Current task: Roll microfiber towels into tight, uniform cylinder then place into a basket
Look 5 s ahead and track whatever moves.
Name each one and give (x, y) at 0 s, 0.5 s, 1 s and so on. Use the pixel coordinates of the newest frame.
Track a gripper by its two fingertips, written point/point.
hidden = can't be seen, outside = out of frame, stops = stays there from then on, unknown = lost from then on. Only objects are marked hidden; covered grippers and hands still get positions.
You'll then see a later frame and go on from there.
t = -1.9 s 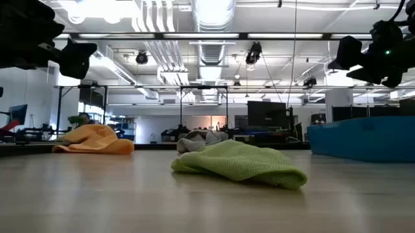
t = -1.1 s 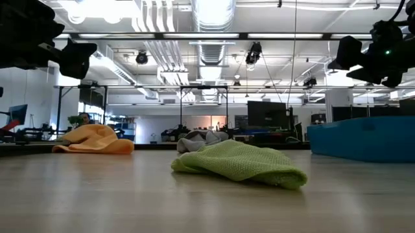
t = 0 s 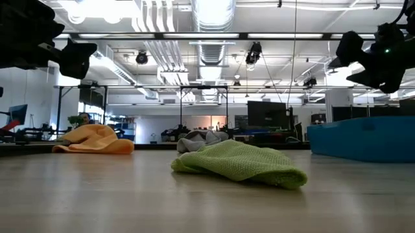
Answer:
robot's left gripper: (97, 60)/(68, 45) (97, 60)/(69, 45) (99, 59)/(72, 45) (100, 55)/(73, 39) (101, 43)/(74, 26) stops
robot's right gripper: (329, 65)/(345, 77) (323, 43)/(326, 67) (292, 5)/(294, 35) (229, 49)/(246, 66) (210, 99)/(233, 104) (197, 125)/(219, 128) (194, 123)/(216, 127) (190, 120)/(212, 125) (188, 119)/(209, 124) (187, 109)/(207, 114) (186, 103)/(206, 110)

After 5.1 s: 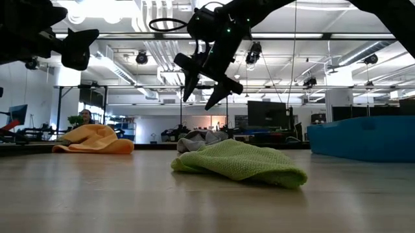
green microfiber towel: (239, 164) (239, 164) (239, 164) (239, 164) (239, 164) (239, 164) (239, 164) (246, 164) (257, 164) (263, 160) (259, 132)
robot's left gripper: (101, 45)/(74, 29) (101, 45)/(74, 28) (101, 45)/(74, 28) (101, 45)/(74, 28) (101, 45)/(74, 29) (100, 39)/(76, 6) (104, 26)/outside (111, 28)/(97, 2) (112, 29)/(98, 2) (113, 31)/(99, 7) (139, 44)/(128, 28)
robot's right gripper: (185, 101)/(205, 109) (185, 101)/(205, 109) (185, 101)/(205, 109) (185, 101)/(205, 108) (166, 85)/(186, 98) (170, 105)/(197, 116) (177, 100)/(198, 115) (162, 147)/(173, 146) (172, 170)/(179, 167) (192, 172)/(193, 171) (220, 29)/(220, 29)

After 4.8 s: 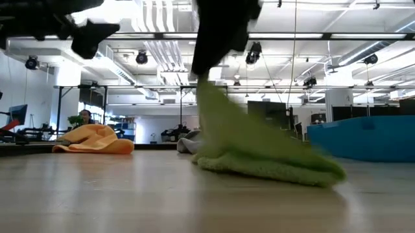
green microfiber towel: (257, 146) (263, 111) (300, 107) (299, 105) (285, 98) (235, 82) (213, 80) (201, 125) (197, 153) (197, 162) (197, 165)
robot's left gripper: (124, 37)/(112, 17) (176, 68)/(167, 63) (209, 119)/(195, 128) (199, 146)/(180, 156) (193, 129)/(193, 130) (157, 3)/(157, 3) outside (121, 73)/(121, 73) (134, 135)/(134, 135) (140, 148)/(140, 148) (136, 148)/(136, 148)
robot's right gripper: (197, 83)/(197, 83) (251, 12)/(251, 12) outside outside outside outside outside (274, 54)/(274, 54) (258, 116)/(258, 116) (261, 139)/(261, 139) (267, 148)/(267, 148)

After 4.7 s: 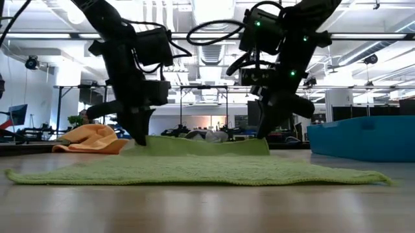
green microfiber towel: (197, 164) (197, 165) (197, 166) (196, 167) (194, 167) (191, 168) (188, 169) stops
robot's left gripper: (144, 144)/(144, 144) (135, 149)/(135, 149) (134, 148)/(130, 149) (129, 142)/(121, 143) (123, 143)/(114, 143) (114, 148)/(104, 148) (113, 150)/(103, 150) (93, 134)/(83, 133) (132, 145)/(127, 146) (124, 159)/(119, 161) (123, 160)/(118, 161)
robot's right gripper: (258, 139)/(258, 139) (269, 149)/(269, 149) (268, 152)/(268, 152) (264, 155)/(263, 154) (252, 137)/(248, 135) (211, 138)/(212, 137) (217, 159)/(217, 159) (218, 162)/(218, 162) (218, 161)/(218, 161) (221, 145)/(221, 145) (248, 146)/(247, 148)

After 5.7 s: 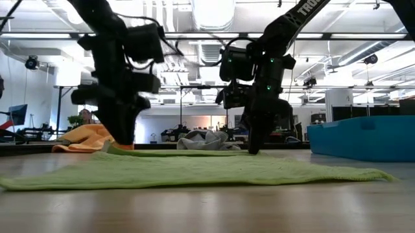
green microfiber towel: (187, 170) (187, 169) (186, 168) (183, 161) stops
robot's left gripper: (128, 143)/(123, 144) (119, 152)/(114, 153) (113, 160)/(113, 160) (118, 142)/(118, 142) (121, 142)/(121, 142) (120, 145)/(120, 145) (113, 154)/(113, 154) (120, 143)/(113, 147) (116, 127)/(105, 131) (116, 139)/(109, 140) (125, 144)/(121, 141)
robot's right gripper: (252, 159)/(251, 159) (251, 159)/(251, 159) (249, 157)/(249, 157) (241, 141)/(241, 141) (239, 146)/(239, 145) (244, 148)/(244, 148) (245, 153)/(245, 153) (248, 156)/(244, 149) stops

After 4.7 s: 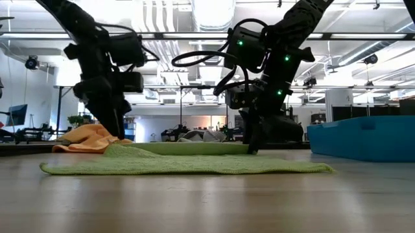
green microfiber towel: (182, 161) (182, 161) (182, 161) (182, 161) (182, 161) (182, 161) (180, 160) (173, 157) stops
robot's left gripper: (121, 137)/(117, 136) (127, 150)/(123, 148) (129, 148)/(125, 146) (126, 153)/(123, 153) (125, 146)/(122, 144) (123, 157)/(118, 154) (125, 152)/(125, 152) (129, 136)/(129, 136) (127, 141)/(127, 141) (118, 148)/(118, 148) (118, 148)/(118, 148)
robot's right gripper: (249, 154)/(245, 149) (249, 154)/(245, 149) (249, 154)/(245, 149) (248, 154)/(245, 149) (248, 154)/(245, 149) (248, 154)/(245, 149) (248, 153)/(245, 148) (248, 148)/(245, 143) (245, 138)/(243, 133) (243, 141)/(242, 139) (241, 149)/(240, 148)

